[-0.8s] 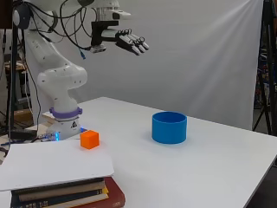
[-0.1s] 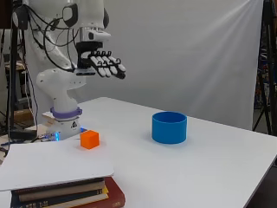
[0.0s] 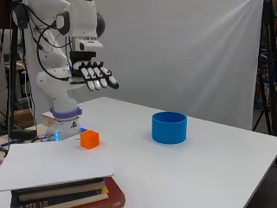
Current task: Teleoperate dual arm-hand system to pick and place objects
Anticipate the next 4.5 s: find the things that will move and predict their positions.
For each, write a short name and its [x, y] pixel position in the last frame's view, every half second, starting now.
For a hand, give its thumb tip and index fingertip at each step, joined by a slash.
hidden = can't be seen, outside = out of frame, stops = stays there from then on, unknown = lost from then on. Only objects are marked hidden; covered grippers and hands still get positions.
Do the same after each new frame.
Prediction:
orange cube: [90, 140] [90, 140] [90, 140] [109, 115] [128, 91] [148, 76] [163, 92] [168, 108] hidden hidden
five-fingered robot hand: [117, 87]/[115, 83] [110, 126]/[100, 130] [106, 138]/[100, 144] [124, 115]/[123, 116] [143, 91]/[146, 88] [161, 77]/[167, 71] [175, 94]/[181, 90] [179, 102]/[186, 101] [183, 92]/[195, 92] [175, 65]/[191, 58]

